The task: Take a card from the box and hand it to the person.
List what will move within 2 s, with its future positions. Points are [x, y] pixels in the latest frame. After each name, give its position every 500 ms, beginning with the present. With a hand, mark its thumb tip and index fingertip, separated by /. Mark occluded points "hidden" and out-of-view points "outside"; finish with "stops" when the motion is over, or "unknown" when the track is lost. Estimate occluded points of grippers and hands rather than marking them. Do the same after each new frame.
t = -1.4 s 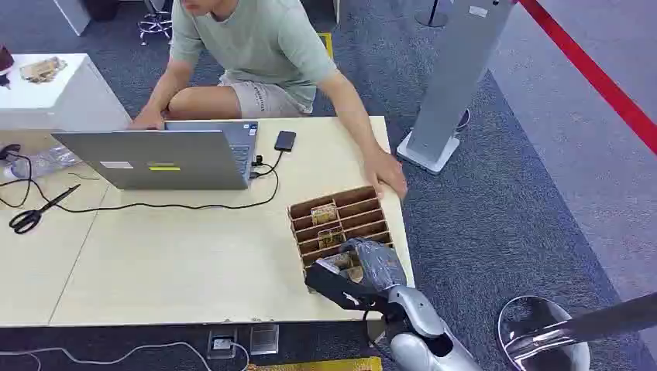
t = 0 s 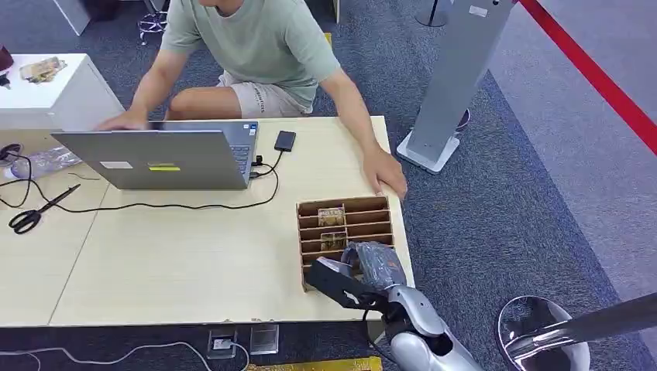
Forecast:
small printed card: [338, 267] [340, 238] [348, 203] hidden hidden
plastic-wrapped robot hand: [347, 273]/[343, 261] [351, 245]/[351, 235] [360, 212]/[362, 202] [347, 163]/[350, 152] [340, 133]/[342, 122]
human hand on the left: [127, 131]/[99, 132] [153, 135]/[137, 141] [142, 133]/[116, 135] [160, 122]/[144, 124] [171, 115]/[161, 117]
human hand on the right: [380, 193]/[401, 199] [379, 192]/[401, 199] [376, 190]/[399, 197] [349, 150]/[367, 158] [334, 126]/[347, 134]

